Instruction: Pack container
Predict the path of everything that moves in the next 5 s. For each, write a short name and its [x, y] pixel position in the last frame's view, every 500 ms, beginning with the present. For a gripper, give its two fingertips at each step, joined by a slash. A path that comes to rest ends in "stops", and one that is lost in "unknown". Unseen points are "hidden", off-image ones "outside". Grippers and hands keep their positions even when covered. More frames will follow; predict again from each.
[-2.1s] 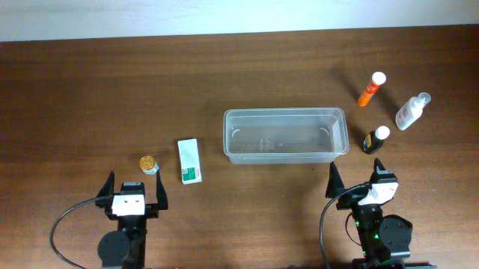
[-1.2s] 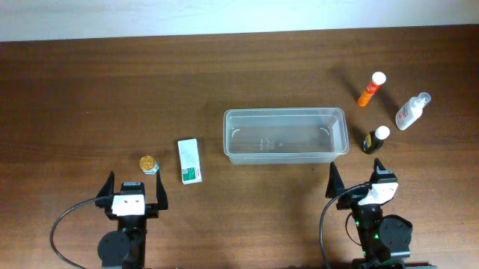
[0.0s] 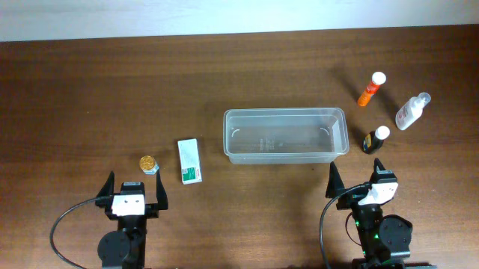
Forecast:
robot's right gripper: [333, 163]/[371, 161] [333, 163]/[371, 161] [334, 162]/[372, 160] [334, 161]/[372, 157] [361, 156]/[409, 155] [378, 128]/[429, 129] [384, 125]/[429, 130] [366, 132]/[405, 133] [368, 131]/[404, 130] [363, 137]/[396, 135] [364, 137]/[388, 136]

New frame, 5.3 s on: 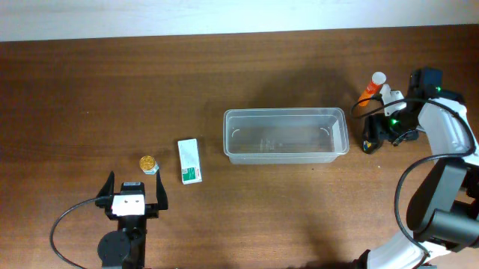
dark bottle with white cap: [376, 140] [376, 140] [376, 140] [362, 127] [346, 112] [329, 114] [324, 127] [322, 134] stops
robot's right gripper: [364, 137]/[388, 135] [365, 137]/[382, 137] [369, 138]/[378, 137] [378, 124]/[385, 124] [348, 104]/[356, 104] [320, 111]/[328, 110] [315, 125]/[323, 125] [315, 133]/[322, 133] [316, 130]/[327, 130] [319, 114]/[333, 113] [348, 66]/[380, 70]

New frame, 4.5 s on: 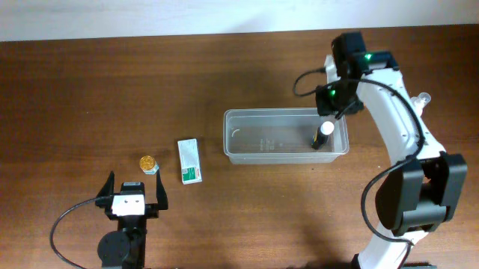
orange tube with white cap: hidden [371, 89] [371, 89] [371, 89] [371, 89] [371, 89] [370, 92] [361, 93] [346, 92] [308, 113] [305, 127]
robot's right gripper: [320, 110]/[334, 109] [350, 65]/[385, 70] [360, 73]/[393, 84] [359, 79]/[383, 87] [362, 82]/[378, 87] [372, 82]/[380, 85] [374, 84]/[379, 85] [381, 70]/[388, 73] [339, 81]/[348, 82] [304, 104]/[312, 103] [301, 117]/[308, 117]

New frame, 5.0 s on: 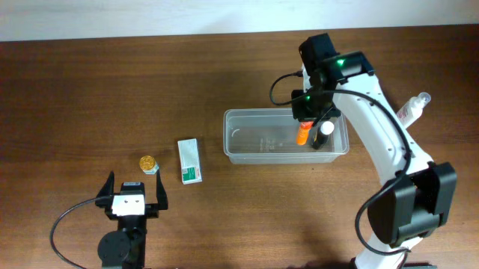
robot's right gripper: [301, 117]/[308, 117] [297, 122]/[304, 122] [300, 120]/[307, 120] [301, 119]/[309, 119] [300, 119]/[313, 119] [301, 107]/[317, 107] [375, 74]/[404, 82] [420, 91]/[462, 99] [412, 101]/[450, 105] [397, 106]/[429, 110] [397, 105]/[425, 107]

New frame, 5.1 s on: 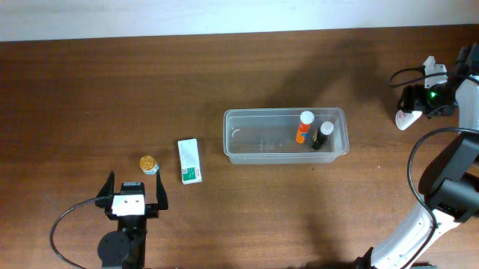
white bottle with clear cap: [412, 111] [412, 111] [411, 112] [413, 108] [391, 97] [362, 87] stops
robot's right gripper: [399, 106]/[423, 108] [402, 109]/[419, 110] [406, 108]/[415, 109] [407, 111]/[415, 112] [410, 75]/[419, 76] [385, 62]/[396, 62] [391, 49]/[408, 50] [357, 75]/[377, 79] [352, 78]/[372, 82] [351, 82]/[371, 87] [349, 87]/[368, 92]

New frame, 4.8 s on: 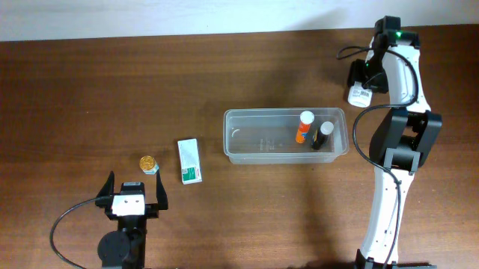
white bottle with clear cap: [362, 87] [363, 88] [366, 85] [375, 71] [365, 66] [294, 88] [254, 106] [239, 119] [237, 115] [239, 116] [242, 115]
robot's right gripper: [349, 85]/[370, 90] [354, 88]/[365, 91] [357, 90]/[368, 93] [366, 70]/[378, 74] [352, 60]/[367, 62] [269, 89]/[283, 84] [238, 118]/[250, 112] [231, 124]/[242, 118] [232, 119]/[243, 113] [235, 115]/[247, 112] [237, 114]/[250, 112]

